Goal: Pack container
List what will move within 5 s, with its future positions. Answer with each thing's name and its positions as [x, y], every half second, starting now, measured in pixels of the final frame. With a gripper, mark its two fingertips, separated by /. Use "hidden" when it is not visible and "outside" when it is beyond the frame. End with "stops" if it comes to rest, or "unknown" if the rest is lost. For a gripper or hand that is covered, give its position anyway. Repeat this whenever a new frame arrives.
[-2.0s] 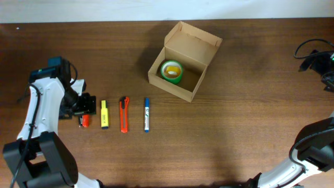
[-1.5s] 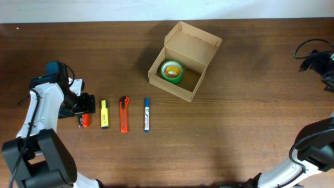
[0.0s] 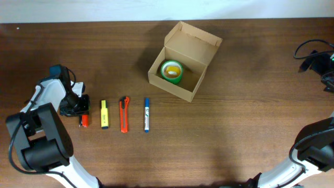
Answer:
red stapler: [84, 116] [84, 108] [95, 84] [117, 54] [152, 47] [168, 57] [184, 68] [190, 74] [193, 80] stops
robot's left gripper: [84, 116]/[87, 115] [87, 114]/[91, 113] [82, 86]/[87, 85] [119, 45]/[124, 47] [161, 46]/[164, 50] [182, 59]/[184, 62] [185, 68]/[188, 70] [191, 67]/[194, 69] [193, 77]/[197, 79] [192, 77]/[197, 79] [190, 76]/[196, 79]

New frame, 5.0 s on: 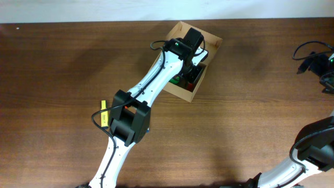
yellow highlighter: [104, 114] [104, 114] [104, 114] [104, 114] [104, 114] [104, 114] [104, 114] [104, 114] [104, 114] [104, 114] [100, 88]
robot's left gripper: [190, 76]/[196, 79] [189, 76]/[197, 80] [182, 74]/[198, 82] [188, 73]/[188, 73] [177, 45]/[177, 45] [122, 50]/[122, 50] [102, 104]/[106, 104] [98, 118]/[116, 117] [96, 117]/[111, 116] [105, 118]/[106, 118] [100, 94]/[102, 94]

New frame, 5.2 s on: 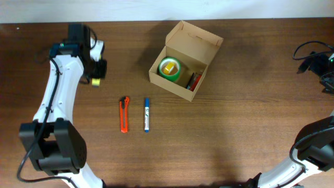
red stapler: [194, 81] [194, 81] [194, 81] [194, 81] [194, 81] [194, 81] [194, 81] [194, 81] hidden hidden [192, 88]
yellow highlighter: [97, 71] [135, 68] [174, 65] [177, 64] [179, 64] [180, 66] [179, 70] [178, 74] [179, 78] [181, 82] [181, 84]
robot's left gripper: [97, 71]/[100, 71] [139, 48]/[141, 49] [173, 61]/[175, 64] [180, 61]/[181, 63] [182, 62]/[183, 64] [179, 72]/[181, 74] [181, 69]/[183, 71] [177, 74]/[178, 76] [181, 79]/[182, 81] [183, 85]/[184, 87] [183, 86]/[184, 88]
robot's right gripper: [299, 73]/[323, 90] [299, 73]/[323, 90] [299, 73]/[322, 90] [299, 73]/[322, 90] [299, 73]/[322, 90] [298, 73]/[322, 90] [298, 73]/[322, 90] [298, 73]/[322, 91] [298, 73]/[322, 90] [297, 74]/[320, 91] [293, 77]/[315, 95]

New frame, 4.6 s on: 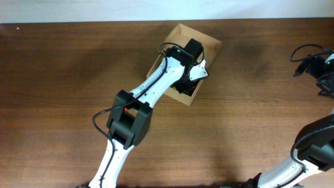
orange utility knife: [124, 114] [124, 114] hidden hidden [124, 114] [124, 114] [124, 114] [124, 114] [124, 110] [127, 87] [131, 64]
robot's left gripper: [183, 86]/[184, 88] [182, 83]/[186, 90] [181, 66]/[188, 79] [169, 48]/[169, 48] [96, 61]/[100, 62] [107, 90]/[117, 91] [117, 106]/[127, 106] [118, 114]/[128, 114] [122, 114]/[125, 114] [124, 102]/[126, 102] [120, 64]/[122, 65]

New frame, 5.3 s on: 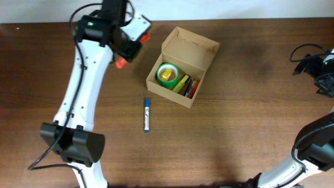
orange utility knife: [133, 51] [155, 60] [174, 69] [176, 76] [177, 86] [176, 89] [176, 90] stops
robot's left gripper: [133, 48]/[135, 49] [168, 60]/[169, 62] [176, 65]/[176, 67] [179, 73]/[179, 75] [178, 84]/[178, 86] [178, 85]/[178, 87] [176, 87]/[177, 95] [177, 86]/[177, 87] [173, 58]/[173, 58] [130, 38]/[130, 38] [122, 89]/[127, 91]

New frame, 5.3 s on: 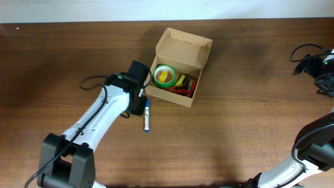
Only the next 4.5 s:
blue and white marker: [147, 115] [147, 115] [147, 115] [147, 115] [147, 115] [142, 110] [127, 93] hidden hidden hidden
robot's left gripper: [127, 108]/[139, 112] [136, 106]/[151, 109] [143, 113]/[156, 115] [142, 119]/[153, 120] [148, 118]/[148, 118] [144, 116]/[144, 116] [125, 94]/[126, 94] [126, 43]/[127, 44] [151, 54]/[152, 55] [165, 74]/[165, 75]

